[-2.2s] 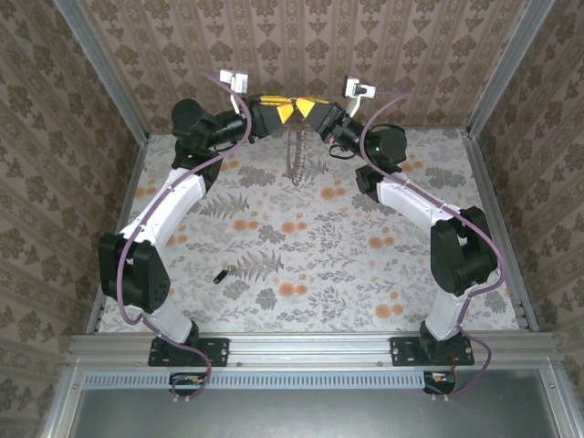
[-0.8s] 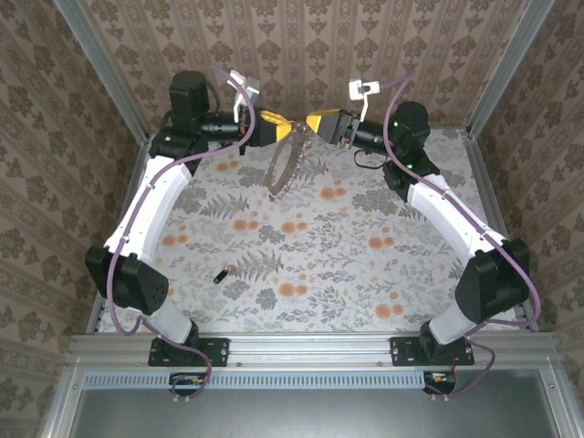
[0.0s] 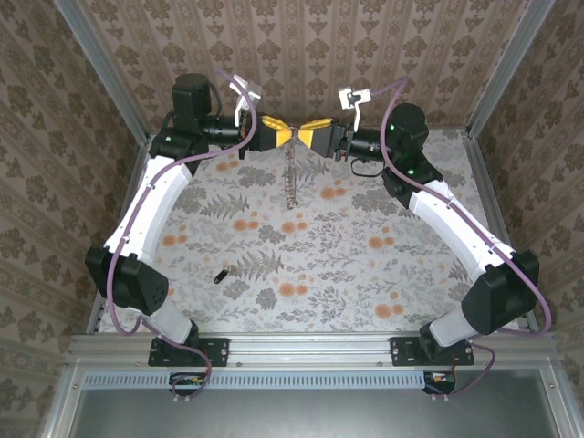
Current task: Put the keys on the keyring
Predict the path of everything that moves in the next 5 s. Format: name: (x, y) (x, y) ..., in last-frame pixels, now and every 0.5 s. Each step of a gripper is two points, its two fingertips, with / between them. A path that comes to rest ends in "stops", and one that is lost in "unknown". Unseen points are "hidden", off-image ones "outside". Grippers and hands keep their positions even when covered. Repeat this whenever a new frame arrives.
large metal keyring with small rings: (291, 168) (292, 167) (292, 166) (289, 165) (293, 165) (294, 166) (292, 167) (295, 155) (297, 142) (295, 136) (293, 134)
robot's left gripper: (290, 134)/(290, 134) (290, 134)/(290, 134) (290, 134)/(290, 134) (290, 134)/(290, 134) (291, 135)/(291, 135) (290, 135)/(290, 135) (286, 120)/(289, 131) (279, 102)/(284, 111) (286, 100)/(289, 107) (288, 98)/(290, 104) (289, 97)/(290, 100)
robot's right gripper: (300, 133)/(301, 130) (303, 131)/(305, 127) (295, 130)/(297, 127) (295, 130)/(297, 126) (296, 129)/(299, 125) (294, 131)/(295, 130) (300, 126)/(300, 126) (305, 103)/(305, 103) (303, 90)/(303, 90) (299, 93)/(299, 92) (296, 94)/(296, 94)

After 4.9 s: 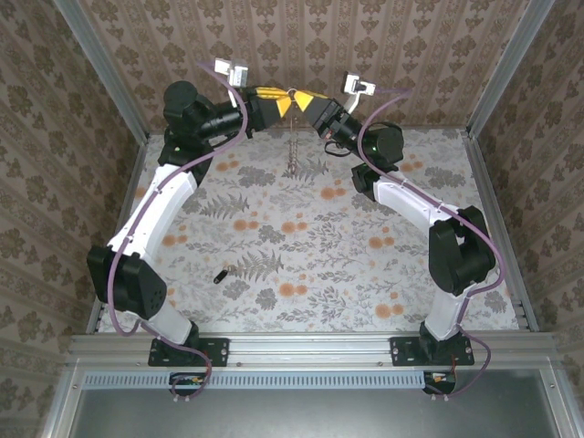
large metal keyring with small rings: (293, 134) (294, 133) (292, 142) (291, 151) (289, 160) (289, 162) (291, 167) (289, 169) (287, 164) (297, 147) (298, 136)
robot's left gripper: (288, 96)/(290, 101) (290, 98)/(290, 98) (290, 106)/(290, 106) (287, 125)/(287, 125) (286, 132)/(286, 132) (286, 134)/(286, 134) (286, 135)/(286, 135) (286, 136)/(286, 136) (274, 121)/(276, 131) (272, 114)/(275, 121) (289, 113)/(291, 119)
robot's right gripper: (297, 94)/(297, 94) (294, 95)/(294, 95) (305, 96)/(304, 95) (309, 108)/(314, 108) (303, 132)/(306, 128) (297, 131)/(299, 127) (290, 131)/(292, 127) (290, 133)/(290, 132) (291, 127)/(291, 127) (304, 99)/(304, 99) (298, 99)/(298, 98)

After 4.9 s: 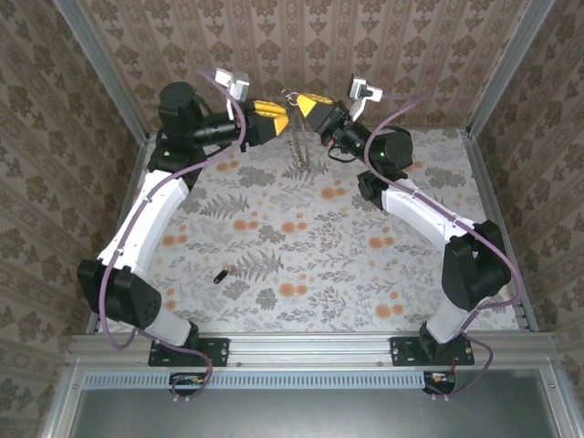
large metal keyring with small rings: (298, 134) (296, 146) (296, 150) (294, 143) (294, 151) (296, 150) (291, 149) (304, 151) (299, 156) (295, 156) (298, 149)
robot's left gripper: (285, 113)/(287, 120) (292, 113)/(294, 119) (286, 109)/(288, 114) (287, 107)/(289, 113) (290, 108)/(291, 113) (292, 108)/(293, 114) (293, 111)/(293, 111) (291, 118)/(291, 118) (289, 121)/(289, 121) (287, 117)/(287, 117) (287, 105)/(287, 105)
robot's right gripper: (300, 98)/(300, 97) (297, 105)/(297, 104) (298, 108)/(298, 107) (298, 107)/(298, 107) (298, 108)/(298, 107) (298, 108)/(298, 108) (298, 110)/(298, 110) (329, 110)/(331, 105) (334, 146)/(343, 145) (332, 164)/(342, 166) (329, 169)/(340, 172)

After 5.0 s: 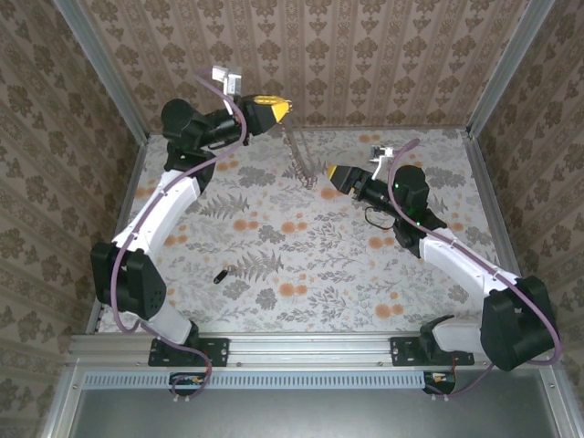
large metal keyring with small rings: (298, 149) (295, 151) (295, 163) (295, 172) (298, 170) (297, 170) (298, 164) (302, 151) (304, 148) (304, 137) (301, 138)
robot's left gripper: (287, 105)/(287, 105) (285, 108)/(285, 108) (288, 124)/(288, 124) (288, 133)/(288, 133) (288, 131)/(288, 131) (290, 133)/(290, 133) (283, 120)/(285, 129) (279, 114)/(281, 120) (286, 107)/(287, 112) (292, 108)/(293, 112) (297, 109)/(298, 112)
robot's right gripper: (329, 169)/(340, 172) (324, 150)/(333, 151) (315, 124)/(317, 122) (300, 129)/(300, 126) (296, 132)/(296, 129) (290, 133)/(290, 131) (295, 129)/(295, 129) (308, 108)/(307, 108) (305, 102)/(305, 102) stops

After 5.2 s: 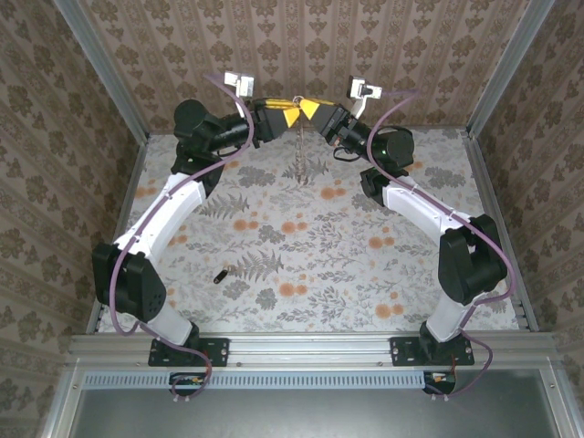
large metal keyring with small rings: (301, 143) (301, 140) (299, 140) (297, 132) (297, 136) (300, 150) (298, 147) (300, 152) (297, 144) (296, 151) (298, 146)
robot's left gripper: (297, 108)/(298, 112) (296, 104)/(297, 108) (296, 101)/(298, 105) (297, 101)/(297, 101) (295, 100)/(297, 105) (281, 97)/(284, 105) (281, 97)/(283, 105) (291, 99)/(292, 106) (293, 103)/(293, 108) (294, 107)/(295, 110) (295, 109)/(295, 109)

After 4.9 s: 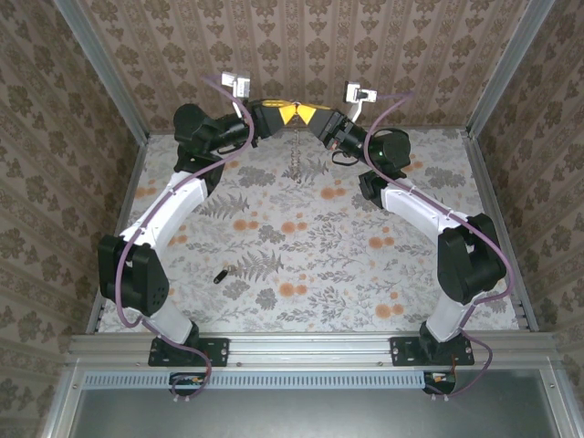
large metal keyring with small rings: (296, 144) (306, 151) (297, 160) (286, 153) (257, 142) (226, 137) (209, 136) (206, 135) (213, 134) (236, 146) (262, 162)
key with black tag: (223, 275) (223, 275) (223, 275) (223, 275) (223, 275) (223, 275) hidden hidden (265, 264) (289, 264) (318, 265)
robot's left gripper: (295, 109)/(295, 109) (296, 121)/(296, 121) (290, 125)/(290, 125) (277, 122)/(277, 123) (244, 113)/(244, 113) (205, 108)/(205, 108) (184, 107)/(184, 107) (179, 106)/(179, 106) (186, 107)/(186, 107) (220, 118)/(220, 118) (242, 130)/(242, 130)
robot's right gripper: (299, 108)/(299, 108) (326, 114)/(326, 112) (339, 136)/(342, 136) (310, 182)/(318, 184) (269, 250)/(282, 246) (237, 274)/(249, 263) (224, 278)/(235, 265) (222, 274)/(230, 263) (260, 259)/(265, 255) (307, 252)/(308, 252) (320, 250)/(320, 250)

